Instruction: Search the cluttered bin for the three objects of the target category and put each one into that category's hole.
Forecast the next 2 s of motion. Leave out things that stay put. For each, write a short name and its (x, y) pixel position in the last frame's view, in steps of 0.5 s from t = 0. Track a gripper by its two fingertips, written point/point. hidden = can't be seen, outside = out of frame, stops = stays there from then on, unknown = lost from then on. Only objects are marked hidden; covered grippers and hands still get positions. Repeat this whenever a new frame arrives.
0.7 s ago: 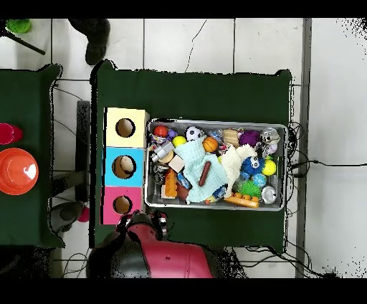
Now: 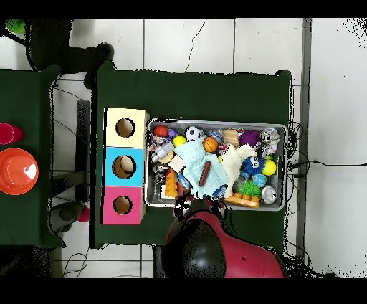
gripper: (196, 192)/(210, 194) (212, 180)/(227, 183) (229, 159)/(243, 163) (209, 147)/(224, 149) (180, 150)/(194, 150)

